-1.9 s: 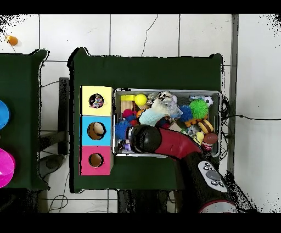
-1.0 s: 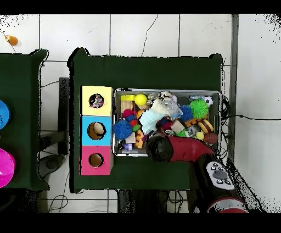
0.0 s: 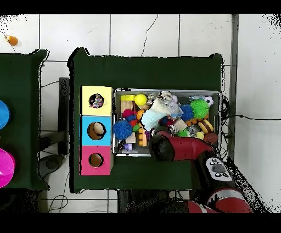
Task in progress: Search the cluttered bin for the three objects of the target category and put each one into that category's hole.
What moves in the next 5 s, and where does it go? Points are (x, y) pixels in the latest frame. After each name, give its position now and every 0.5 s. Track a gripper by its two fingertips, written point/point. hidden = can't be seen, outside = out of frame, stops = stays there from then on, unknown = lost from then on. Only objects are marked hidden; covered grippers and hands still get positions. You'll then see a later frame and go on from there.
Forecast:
gripper: (158, 126)/(166, 125) (164, 123)/(172, 121) (166, 120)/(173, 118) (166, 119)/(174, 117) (178, 119)/(186, 117) (192, 125)/(201, 124) (188, 122)/(197, 121) (174, 121)/(182, 120) (158, 118)/(166, 117) (154, 116)/(162, 115) (157, 116)/(159, 116)

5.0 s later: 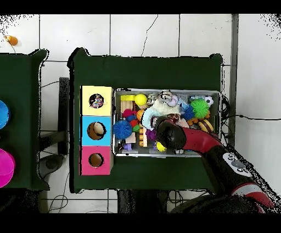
light blue cloth: (152, 118) (149, 120) (141, 122) (129, 123) (123, 123) (123, 122) (125, 124) stops
cream cloth: (165, 108) (163, 109) (156, 109) (143, 111) (138, 111) stops
small orange basketball: (142, 115) (141, 115) (135, 112) (127, 107) (124, 105) stops
gripper: (157, 116)/(158, 116) (155, 116)/(155, 116) (145, 117)/(146, 117) (133, 118)/(133, 118) (127, 119)/(127, 119) (123, 119)/(129, 121) (127, 124)/(135, 125) (144, 119)/(152, 118) (163, 107)/(172, 106) (176, 103)/(186, 102) (178, 106)/(187, 104)

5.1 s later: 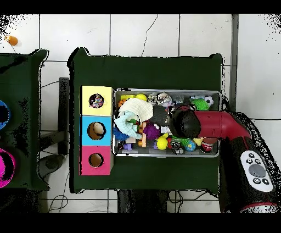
gripper: (178, 106)/(187, 105) (178, 105)/(187, 104) (175, 105)/(184, 104) (172, 105)/(180, 104) (169, 105)/(178, 104) (166, 107)/(174, 106) (164, 111)/(172, 110) (167, 116)/(175, 115) (175, 118)/(176, 118) (177, 119)/(177, 119) (174, 122)/(174, 122)

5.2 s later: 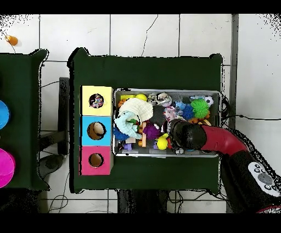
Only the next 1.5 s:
colorful crumpled paper ball: (171, 114) (165, 118) (152, 118) hidden
gripper: (171, 123)/(171, 123) (161, 119)/(161, 119) (150, 115)/(150, 115) (140, 114)/(140, 114)

